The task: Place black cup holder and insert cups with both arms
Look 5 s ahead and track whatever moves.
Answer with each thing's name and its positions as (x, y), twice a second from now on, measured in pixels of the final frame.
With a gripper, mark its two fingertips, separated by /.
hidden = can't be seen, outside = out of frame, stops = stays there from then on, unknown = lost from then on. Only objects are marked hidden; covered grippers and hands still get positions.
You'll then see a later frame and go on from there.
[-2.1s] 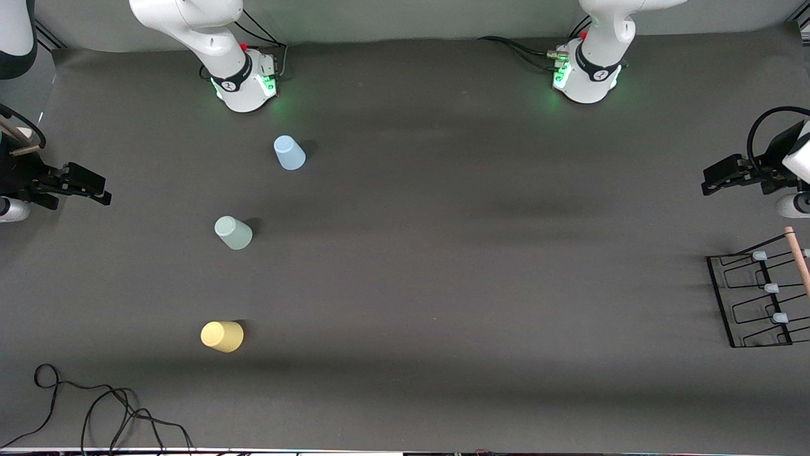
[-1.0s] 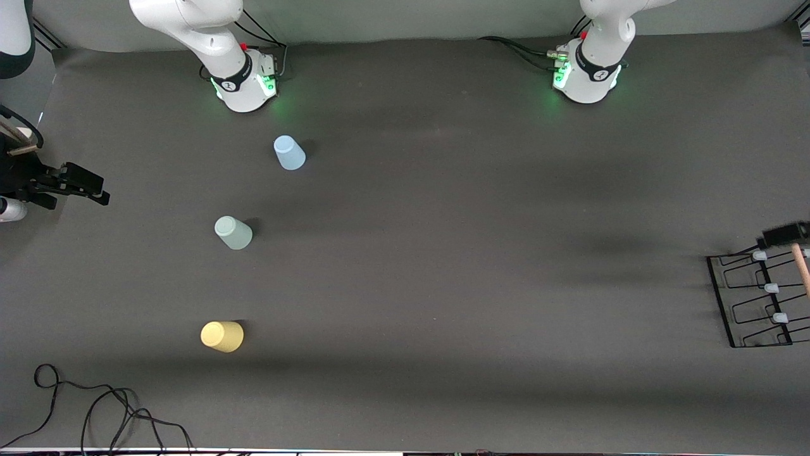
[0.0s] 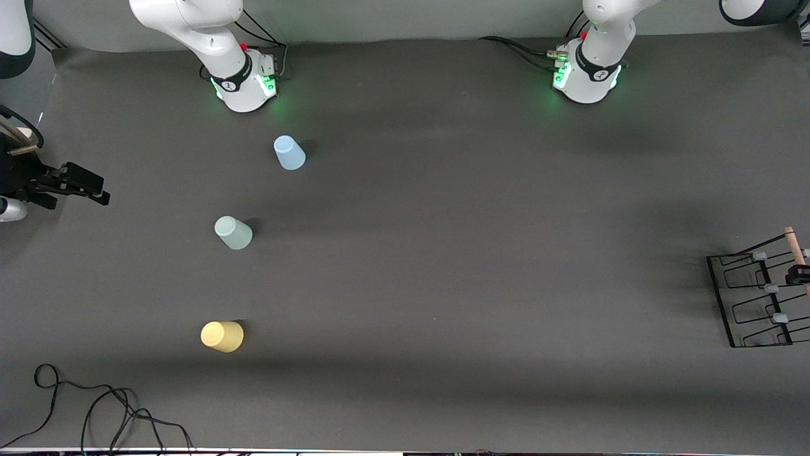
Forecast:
black wire cup holder with wooden handle: (767, 291) (761, 286) (684, 273) (576, 251) (475, 239) (412, 237) (403, 233) (395, 227) stops
robot's left gripper: (790, 279)/(808, 281) (785, 279)/(790, 279) (720, 263)/(724, 263) (589, 246)/(594, 246) (460, 222)/(464, 222) (401, 225)/(405, 224) (392, 216)/(396, 216) (389, 211)/(392, 211) (379, 212)/(403, 212) (394, 231)/(433, 227) (479, 246)/(526, 238)
robot's right gripper: (57, 205)/(106, 201) (57, 205)/(106, 201) (57, 205)/(106, 201) (58, 205)/(107, 201) (59, 205)/(108, 201) (60, 205)/(109, 201) (62, 206)/(111, 201) (63, 205)/(112, 202) (104, 181)/(149, 175) (129, 177)/(171, 171) (185, 225)/(221, 220)

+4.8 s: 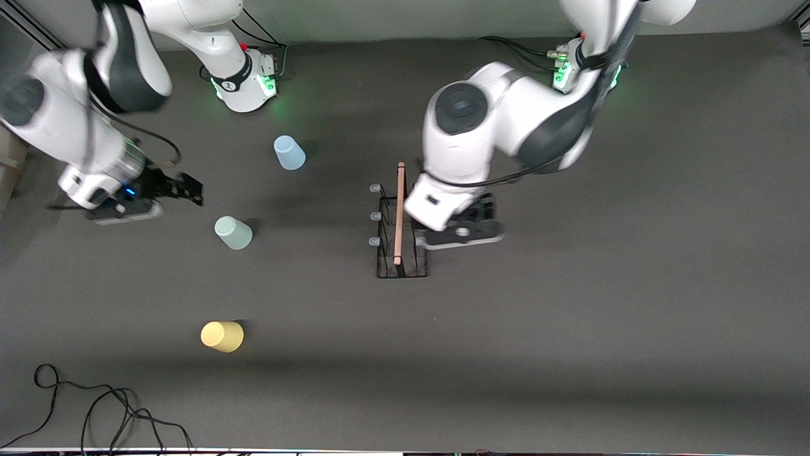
pale green cup: (233, 232) (233, 232) (233, 232) (240, 217) (248, 201) (256, 185) (310, 179) (365, 174) (372, 186) (375, 196) (376, 198)
robot's left gripper: (431, 234)/(475, 227) (538, 258)/(585, 248) (644, 221)/(690, 214) (697, 194)/(750, 189) (715, 190)/(769, 186) (708, 193)/(763, 190) (707, 191)/(762, 190) (704, 190)/(758, 189) (701, 193)/(755, 192) stops
robot's right gripper: (162, 208)/(200, 203) (202, 231)/(235, 226) (213, 229)/(242, 225) (211, 230)/(233, 227) (169, 206)/(196, 207) (239, 170)/(263, 184) (343, 146)/(358, 166) (362, 156)/(375, 176) (368, 171)/(380, 191) (369, 181)/(382, 202) (358, 166)/(377, 197)

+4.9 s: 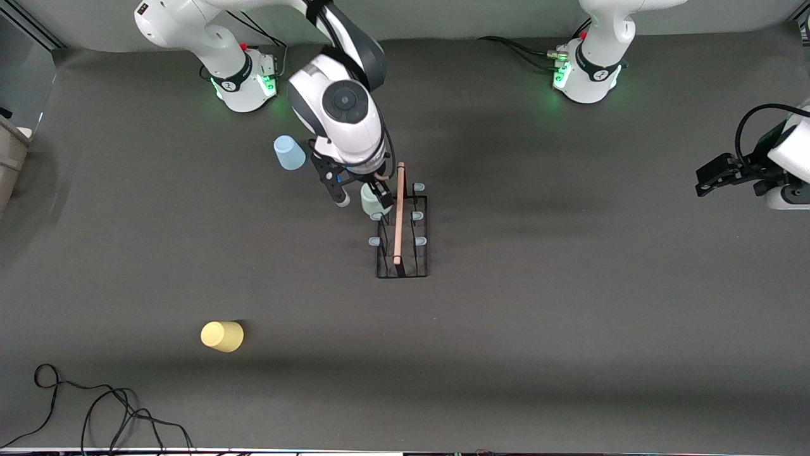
yellow cup: (221, 336) (221, 336) (221, 336) (221, 336) (220, 337) (218, 339) (213, 314) (206, 269) (232, 235) (321, 224) (362, 234)
robot's right gripper: (366, 173)/(383, 202) (292, 188)/(323, 215) (155, 256)/(199, 265) (148, 303)/(190, 301) (187, 331)/(224, 329) (202, 334)/(231, 332) (199, 339)/(224, 336) (159, 273)/(189, 277) (231, 212)/(256, 230) (337, 195)/(353, 219) (357, 222)/(371, 246)

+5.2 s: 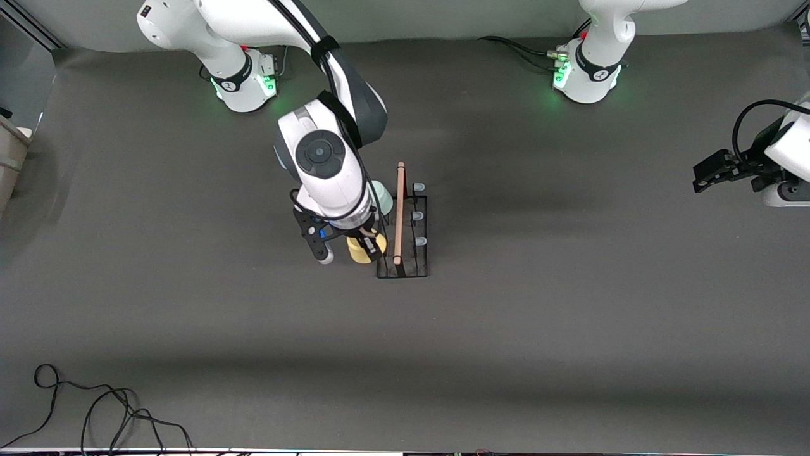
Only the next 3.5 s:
robot's right gripper: (361, 231)/(374, 253) (370, 232)/(382, 254) (367, 234)/(382, 261) (353, 203)/(372, 237) (262, 171)/(296, 199) (152, 178)/(198, 189) (49, 191)/(100, 191) (42, 192)/(93, 190)

